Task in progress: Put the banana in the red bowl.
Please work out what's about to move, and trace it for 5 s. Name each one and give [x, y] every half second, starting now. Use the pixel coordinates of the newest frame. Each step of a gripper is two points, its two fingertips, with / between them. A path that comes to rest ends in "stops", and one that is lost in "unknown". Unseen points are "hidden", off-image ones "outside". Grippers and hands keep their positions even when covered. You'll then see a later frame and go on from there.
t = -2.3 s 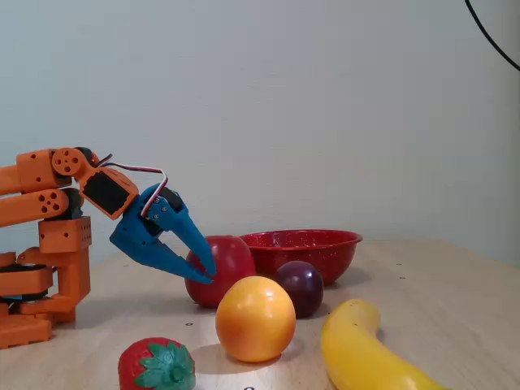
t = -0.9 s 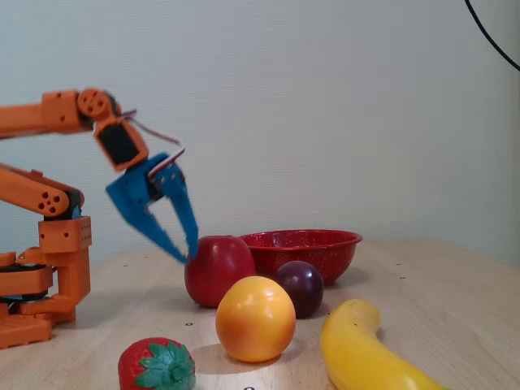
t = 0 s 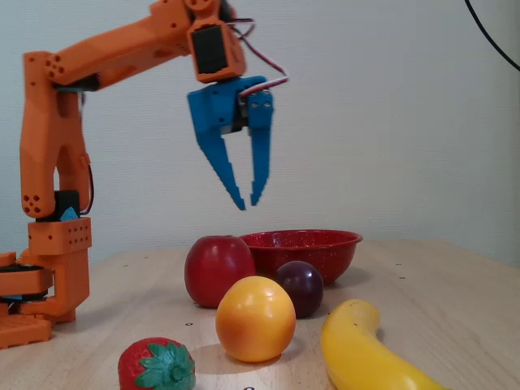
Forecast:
yellow banana: [366, 356] [366, 356] [366, 356] [366, 356] [366, 356] [366, 356] [363, 357] [365, 339] [375, 291] [355, 249] [316, 210]
blue gripper: [244, 210]/[253, 205] [259, 256]/[312, 237] [275, 303]/[370, 270] [287, 350]/[416, 309] [295, 366]/[416, 330] [303, 379]/[412, 347] [304, 379]/[388, 346] [308, 362]/[376, 327] [317, 320]/[385, 283] [303, 279]/[362, 244] [272, 239]/[318, 210]

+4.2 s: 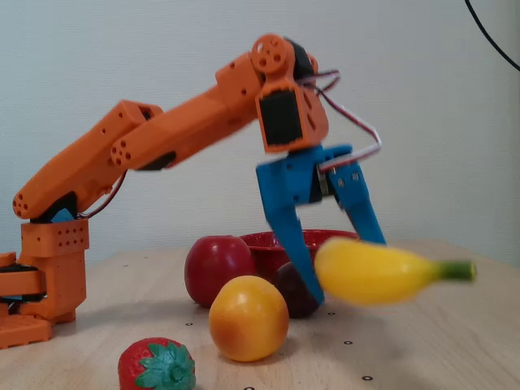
yellow banana: [379, 272] [339, 234] [300, 195] [273, 174] [287, 215] [284, 233] [276, 235] stops
blue gripper: [321, 303]/[388, 265] [290, 263]/[344, 231] [260, 223]/[300, 196] [240, 199]/[269, 178] [257, 224]/[285, 206] [266, 218]/[285, 208] [264, 208]/[271, 203] [250, 201]/[257, 195] [226, 228]/[231, 220] [224, 257]/[227, 249] [216, 277]/[219, 269]

